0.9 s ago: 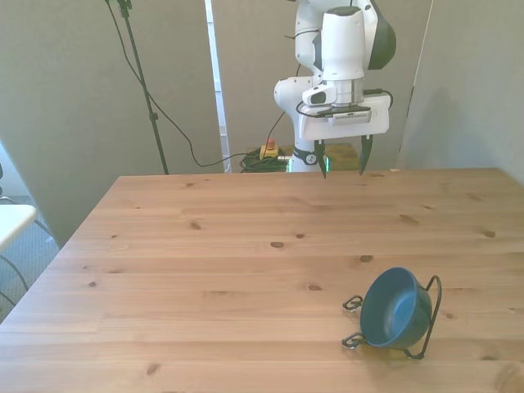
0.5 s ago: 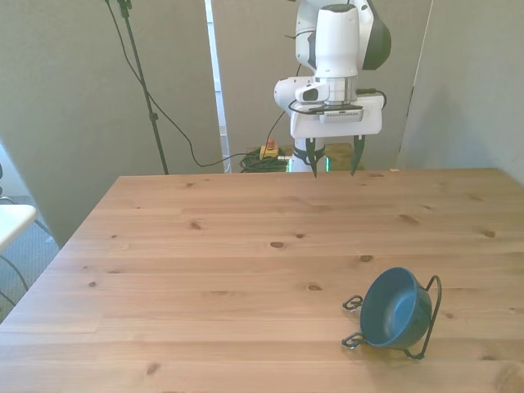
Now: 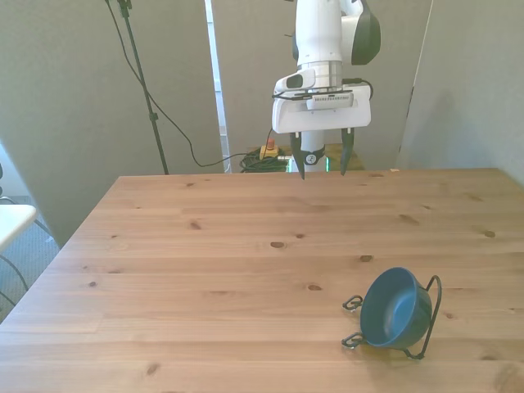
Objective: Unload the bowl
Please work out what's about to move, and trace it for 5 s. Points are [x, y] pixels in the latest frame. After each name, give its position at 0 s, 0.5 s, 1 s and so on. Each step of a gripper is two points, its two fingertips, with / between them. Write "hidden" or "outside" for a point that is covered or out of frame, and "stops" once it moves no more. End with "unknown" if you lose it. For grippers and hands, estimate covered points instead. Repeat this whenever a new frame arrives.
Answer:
blue bowl: [396, 309] [396, 309] [396, 309] [396, 309] [396, 309] [396, 309] [396, 309] [398, 302] [403, 284] [393, 269] [374, 255]
gripper: [305, 175]/[341, 172] [317, 215]/[358, 206] [334, 232]/[375, 220] [363, 260]/[401, 242] [383, 283]/[417, 257] [392, 292]/[419, 267] [397, 287]/[412, 272] [404, 283]/[407, 280] [414, 270]/[414, 270] [422, 208]/[422, 208] [380, 204]/[380, 204]

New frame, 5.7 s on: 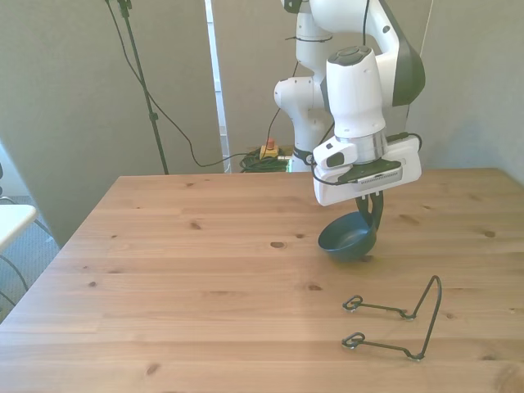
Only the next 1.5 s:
gripper: [373, 228]/[373, 228] [372, 231]/[374, 231] [366, 231]/[387, 225] [360, 200]/[396, 192]

